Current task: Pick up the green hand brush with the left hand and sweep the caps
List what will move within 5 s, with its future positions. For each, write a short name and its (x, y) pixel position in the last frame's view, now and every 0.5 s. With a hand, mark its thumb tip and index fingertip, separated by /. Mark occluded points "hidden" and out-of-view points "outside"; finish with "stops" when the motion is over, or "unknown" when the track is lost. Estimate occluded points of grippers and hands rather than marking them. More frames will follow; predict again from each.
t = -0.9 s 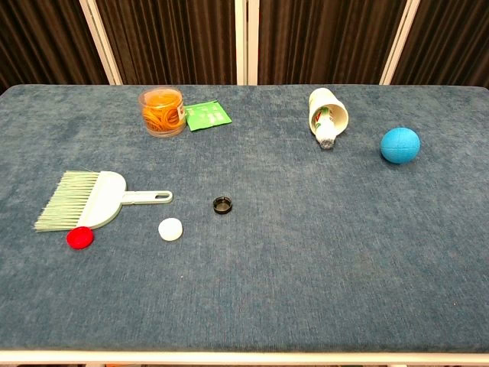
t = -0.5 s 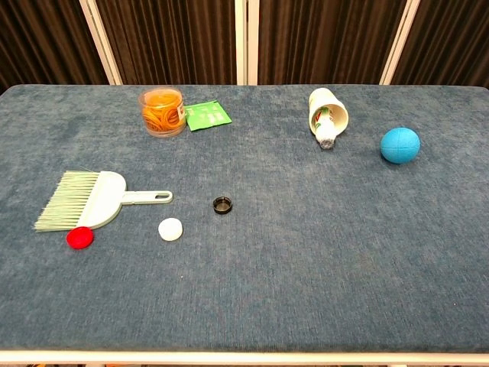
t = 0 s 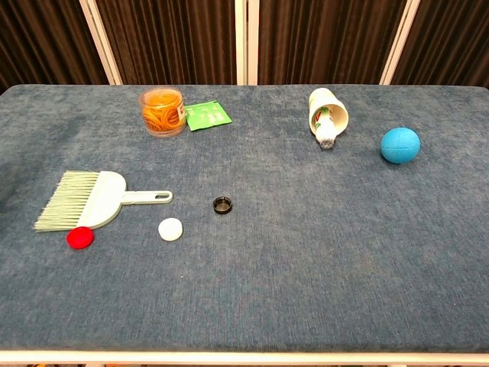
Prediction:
green hand brush: (95, 200) (95, 200) (95, 200) (95, 200) (95, 200) (96, 202) (100, 183) (32, 143) (54, 205) (109, 205) (173, 181)
red bottle cap: (79, 238) (79, 238) (79, 238) (79, 238) (79, 238) (79, 238) (79, 238) (79, 238) (79, 238) hidden (179, 218)
white bottle cap: (170, 229) (170, 229) (170, 229) (170, 229) (170, 229) (170, 229) (170, 229) (170, 229) (170, 229) (170, 229) (185, 231)
left robot hand: outside (80, 134)/(89, 107) (117, 187)/(138, 157) (134, 209)/(155, 182) (134, 211)/(151, 189) (136, 209)/(149, 191) (135, 173)/(140, 154) (54, 113)/(46, 98) (79, 182)/(73, 165) (138, 181)/(131, 164) (201, 154)/(192, 141)

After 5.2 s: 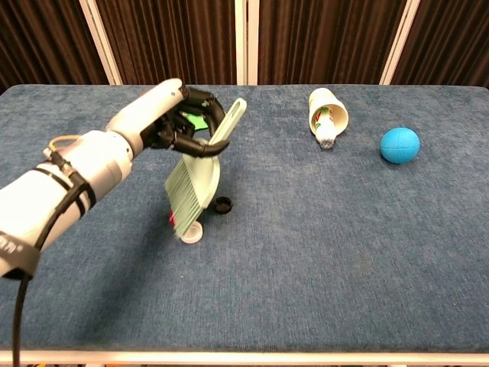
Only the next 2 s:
green hand brush: (199, 172) (183, 183) (212, 189) (220, 164) (103, 161)
red bottle cap: (179, 218) hidden hidden hidden (218, 202)
white bottle cap: (191, 232) (191, 232) hidden (225, 218) (225, 218)
black bottle cap: (222, 205) (222, 205) hidden (238, 201) (238, 201)
left robot hand: (227, 143)/(216, 131) (212, 154)/(201, 141) (241, 158)/(230, 148) (249, 136)/(238, 125) (142, 153)/(140, 135)

